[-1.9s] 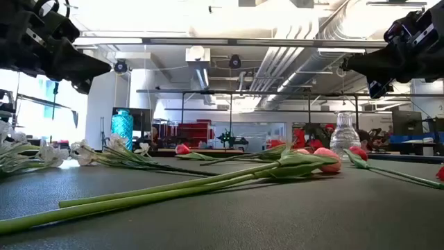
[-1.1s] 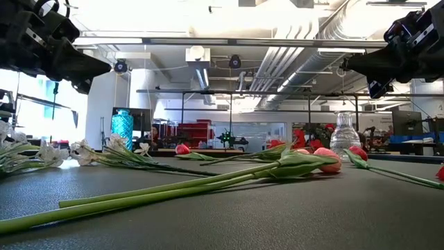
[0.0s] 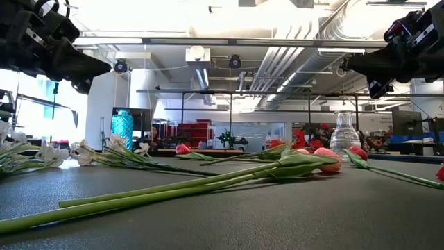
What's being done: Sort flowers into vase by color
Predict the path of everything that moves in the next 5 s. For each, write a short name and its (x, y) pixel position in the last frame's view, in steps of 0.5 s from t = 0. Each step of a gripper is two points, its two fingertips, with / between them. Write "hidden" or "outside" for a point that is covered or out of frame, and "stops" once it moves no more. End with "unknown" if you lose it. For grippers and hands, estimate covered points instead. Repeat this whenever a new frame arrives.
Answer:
left gripper: (111, 67)/(110, 69) (111, 67)/(110, 69) (111, 67)/(110, 69) (114, 64)/(113, 66) (118, 53)/(117, 56) (122, 42)/(121, 44) (135, 47)/(134, 50) (140, 73)/(138, 80) (143, 87)/(141, 95) (142, 92)/(140, 100) (141, 96)/(139, 104)
right gripper: (346, 62)/(348, 65) (346, 62)/(348, 65) (346, 62)/(348, 65) (345, 50)/(347, 53) (340, 66)/(342, 69) (333, 87)/(336, 89) (336, 107)/(342, 110) (346, 143)/(365, 144) (344, 152)/(369, 154) (304, 137)/(326, 144) (263, 143)/(282, 150)

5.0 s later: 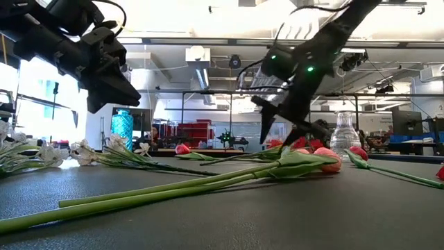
red flower bunch: (279, 149) (275, 137) (270, 119) (300, 31) (334, 29) (338, 42) (333, 64) (329, 65) (332, 66) (332, 70) (328, 77)
left gripper: (141, 97)/(139, 104) (137, 102)/(135, 109) (134, 106)/(132, 113) (147, 89)/(145, 95) (152, 82)/(150, 89) (152, 81)/(151, 89) (153, 83)/(151, 90) (151, 85)/(149, 93) (151, 86)/(148, 93) (151, 85)/(148, 92) (153, 72)/(150, 81)
right gripper: (261, 144)/(280, 151) (256, 133)/(268, 139) (258, 116)/(262, 117) (303, 53)/(307, 54) (336, 41)/(340, 41) (341, 55)/(346, 55) (331, 74)/(338, 75) (321, 85)/(337, 89) (330, 84)/(346, 91) (339, 80)/(355, 90) (348, 85)/(369, 94)

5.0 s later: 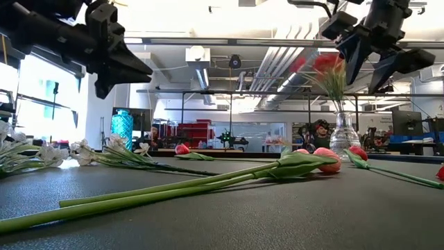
red flower bunch: (441, 174) (441, 174) (441, 174) (441, 174) (441, 174) (442, 175) (422, 153) (372, 95) (325, 38) (323, 18) (355, 24)
left gripper: (153, 72)/(151, 80) (146, 65)/(146, 74) (133, 80)/(133, 89) (124, 87)/(125, 97) (124, 87)/(125, 97) (124, 87)/(125, 97) (124, 87)/(125, 97) (128, 83)/(128, 92) (131, 78)/(132, 88) (134, 77)/(134, 87) (146, 74)/(144, 83)
right gripper: (348, 85)/(370, 94) (373, 89)/(407, 98) (404, 102)/(433, 110) (443, 127)/(443, 134) (443, 159)/(443, 164) (443, 177)/(443, 180) (443, 152)/(443, 154) (385, 94)/(388, 97) (323, 38)/(328, 40) (317, 12)/(322, 13) (351, 18)/(356, 18)

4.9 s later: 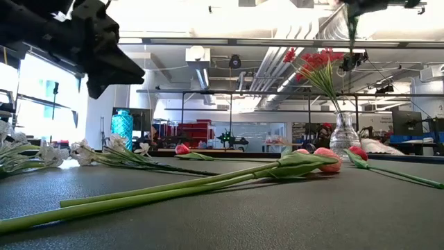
red flower bunch: (352, 22) (365, 30) (367, 35) (361, 43) (353, 59) (350, 72) (351, 77) (354, 77) (357, 78) stops
left gripper: (144, 73)/(143, 82) (151, 77)/(149, 85) (154, 80)/(151, 87) (154, 81)/(151, 87) (154, 81)/(151, 87) (154, 81)/(151, 88) (153, 81)/(151, 88) (154, 80)/(151, 88) (154, 79)/(151, 87) (154, 78)/(151, 86) (151, 74)/(150, 83)
right gripper: (348, 15)/(353, 16) (361, 27)/(366, 28) (363, 33)/(367, 34) (353, 41)/(358, 42) (343, 61)/(349, 62) (332, 80)/(344, 82) (327, 80)/(343, 84) (328, 69)/(343, 77) (329, 59)/(343, 69) (325, 49)/(339, 63) (316, 54)/(332, 70)

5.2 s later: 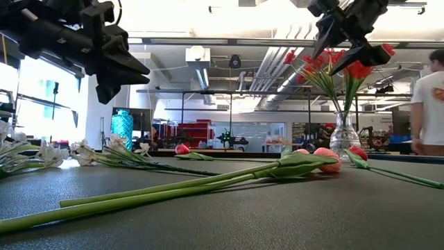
pink tulip: (239, 174) (239, 174) (239, 174) (239, 174) (239, 174) (239, 174) (239, 174) (244, 174) (267, 138) (292, 97) (309, 66)
pink tulip: (177, 192) (177, 192) (177, 192) (177, 192) (177, 192) (177, 192) (177, 193) (179, 193) (215, 191) (254, 189) (278, 187)
left gripper: (150, 72)/(149, 81) (148, 69)/(147, 79) (149, 72)/(149, 81) (147, 78)/(146, 86) (146, 83)/(144, 91) (142, 85)/(141, 94) (136, 89)/(135, 98) (135, 88)/(135, 97) (136, 88)/(136, 97) (137, 88)/(137, 97) (143, 81)/(143, 89)
right gripper: (312, 60)/(330, 75) (311, 78)/(334, 90) (334, 112)/(358, 117) (308, 125)/(330, 132) (279, 131)/(301, 142) (296, 138)/(321, 147) (306, 150)/(329, 157) (304, 158)/(326, 166) (302, 120)/(318, 126) (299, 74)/(307, 78) (300, 42)/(304, 44)

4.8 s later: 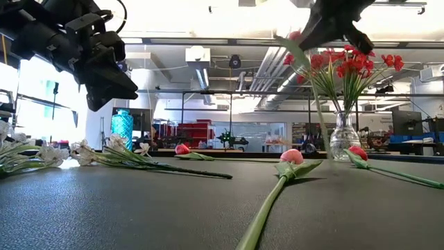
pink tulip: (307, 72) (312, 56) (308, 43) (306, 40) (315, 36) (326, 38) (332, 45) (332, 56) (332, 68) (332, 76) (333, 78)
left gripper: (137, 88)/(137, 97) (152, 70)/(151, 78) (159, 63)/(157, 70) (161, 63)/(159, 70) (161, 62)/(159, 69) (161, 62)/(159, 69) (161, 64)/(158, 71) (160, 67)/(157, 74) (159, 70)/(156, 78) (158, 74)/(155, 81) (157, 75)/(155, 82)
right gripper: (297, 47)/(301, 50) (304, 33)/(308, 36) (300, 21)/(304, 24) (298, 19)/(301, 22) (306, 14)/(310, 17) (316, 15)/(320, 17) (322, 21)/(327, 23) (322, 32)/(330, 34) (322, 43)/(333, 45) (324, 52)/(336, 55) (326, 55)/(339, 57)

